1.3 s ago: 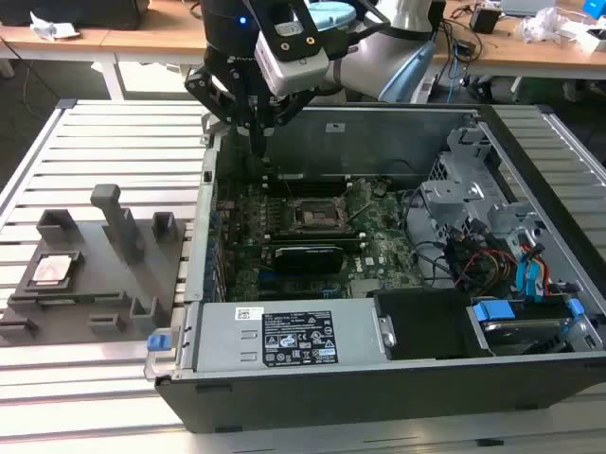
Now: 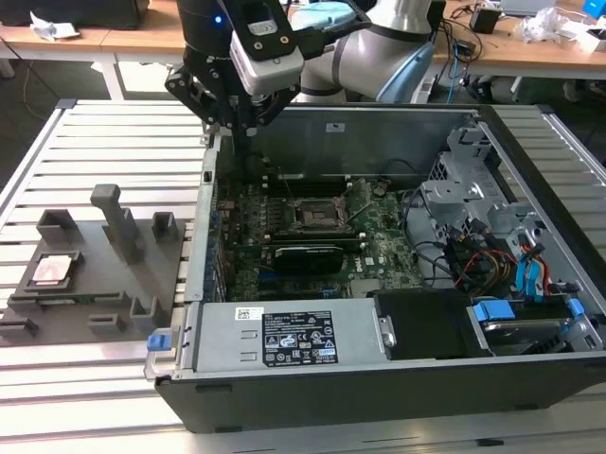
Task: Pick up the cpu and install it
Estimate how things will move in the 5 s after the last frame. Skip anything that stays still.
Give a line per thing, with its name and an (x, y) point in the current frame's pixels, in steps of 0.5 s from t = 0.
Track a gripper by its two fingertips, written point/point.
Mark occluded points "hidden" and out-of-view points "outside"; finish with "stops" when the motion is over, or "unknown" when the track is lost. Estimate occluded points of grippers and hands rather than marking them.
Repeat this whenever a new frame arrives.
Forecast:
gripper: (246, 155)/(246, 155) (236, 155)/(236, 155) (228, 155)/(228, 155) (223, 155)/(222, 155) (217, 155)/(217, 155) (211, 155)/(210, 155) (204, 155)/(203, 155) (197, 155)/(197, 155) (191, 155)/(190, 155) (185, 155)/(185, 155) (179, 155)/(178, 155)

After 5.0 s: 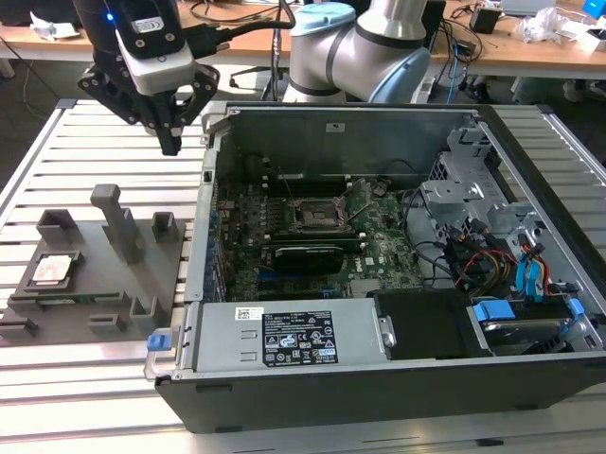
gripper: (179, 155)/(178, 155) (174, 155)/(173, 155) (168, 155)/(167, 155) (163, 155)/(162, 155) (157, 156)/(157, 156) (153, 156)/(152, 156) (144, 156)/(144, 156) (137, 156)/(136, 156) (132, 156)/(132, 156) (126, 156)/(126, 156) (122, 156)/(122, 156)

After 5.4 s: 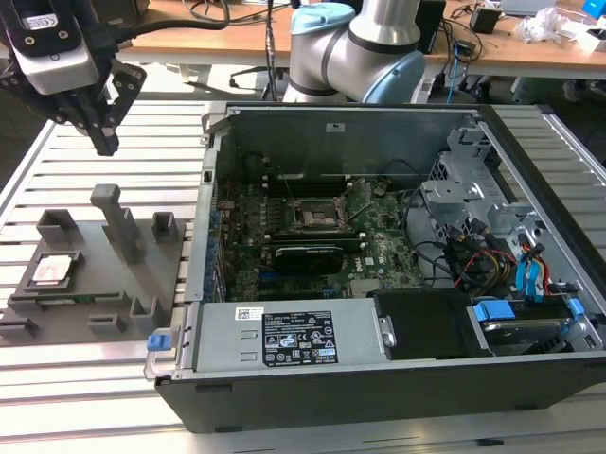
gripper: (117, 156)/(116, 156) (109, 156)/(109, 156) (97, 156)/(97, 156) (90, 156)/(90, 156) (83, 156)/(83, 156) (77, 156)/(77, 156) (71, 156)/(70, 156) (62, 156)/(62, 156) (54, 156)/(54, 156) (47, 157)/(47, 157) (40, 157)/(39, 157)

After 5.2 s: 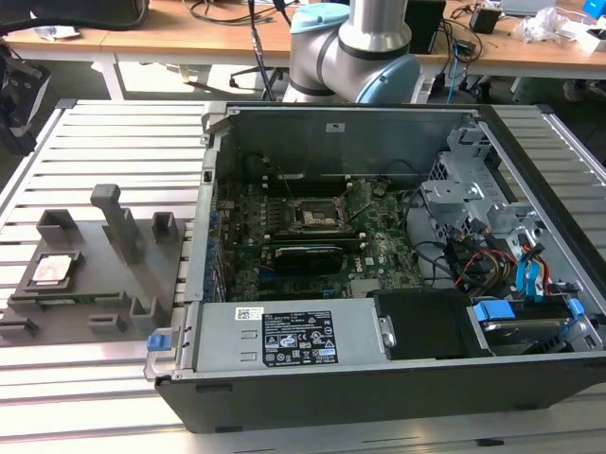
gripper: (37, 157)/(36, 157) (29, 157)/(28, 157) (20, 157)/(19, 157) (15, 157)/(14, 157) (8, 157)/(8, 157) (1, 157)/(1, 157) outside outside stops

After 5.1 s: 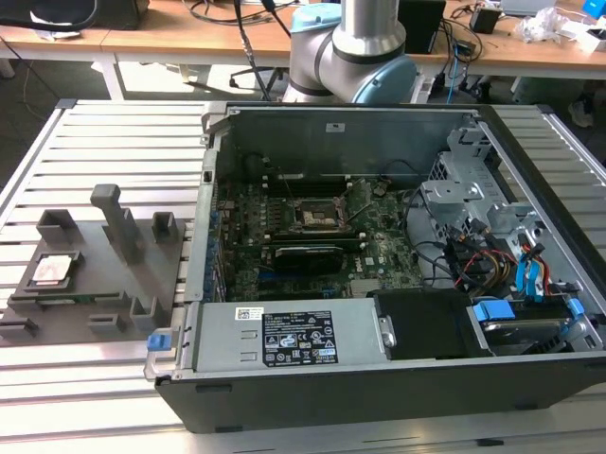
gripper: outside (1, 157)/outside (5, 160)/outside (4, 162)/outside (6, 165)/outside (8, 168)/outside (9, 170)/outside (10, 172)/outside stops

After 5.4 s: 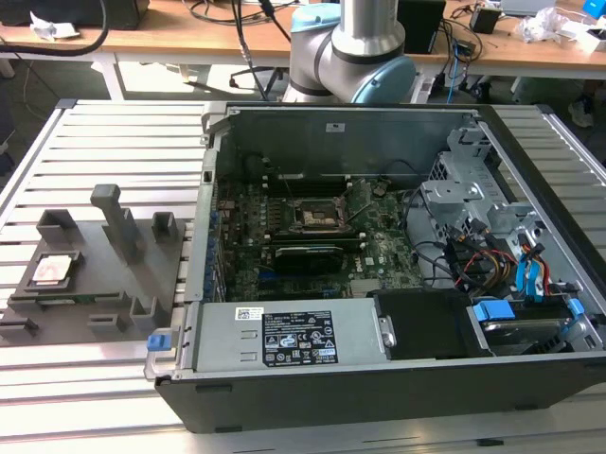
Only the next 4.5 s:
gripper: (14, 177)/outside (15, 179)/outside (17, 181)/outside (18, 183)/outside (19, 185)/outside (20, 186)/outside (21, 188)/outside (23, 190)/outside stops

